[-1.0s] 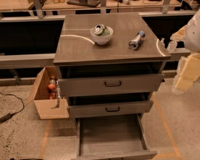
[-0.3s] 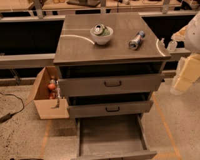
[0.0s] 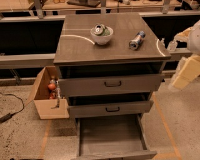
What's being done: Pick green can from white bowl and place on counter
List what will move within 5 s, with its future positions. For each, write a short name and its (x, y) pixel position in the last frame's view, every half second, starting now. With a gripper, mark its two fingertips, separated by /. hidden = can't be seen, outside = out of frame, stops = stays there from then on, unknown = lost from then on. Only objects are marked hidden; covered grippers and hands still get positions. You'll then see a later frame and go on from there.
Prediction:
robot gripper: (172, 89)/(175, 38) (158, 68)/(168, 21) (146, 54)/(159, 10) (139, 49)/(154, 8) (128, 46)/(145, 6) (113, 41)/(129, 5) (105, 40)/(120, 6) (100, 40)/(114, 6) (97, 41)/(110, 7) (95, 41)/(105, 10) (93, 36)/(101, 16)

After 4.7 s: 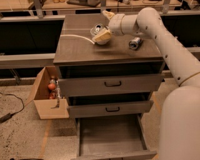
green can: (102, 31) (102, 31) (102, 30) (103, 24) (108, 12) (124, 8) (126, 14) (123, 20) (119, 26) (116, 30) (115, 31)
white bowl: (102, 35) (102, 35) (102, 35) (102, 35) (102, 35) (102, 35) (102, 35) (101, 35) (100, 35) (98, 35) (97, 35)
robot gripper: (94, 40)/(104, 12) (93, 35)/(100, 18) (93, 32)/(98, 19) (95, 26)/(100, 14) (100, 12)/(105, 0) (115, 4)/(120, 0) (119, 8)/(123, 3) (116, 13)/(120, 9) (112, 18)/(115, 15) (109, 22)/(112, 19) (108, 22)/(111, 20)

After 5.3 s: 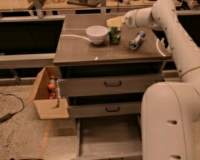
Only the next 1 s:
robot gripper: (108, 22)/(111, 20) (109, 26)/(114, 21) (116, 28)/(121, 23)

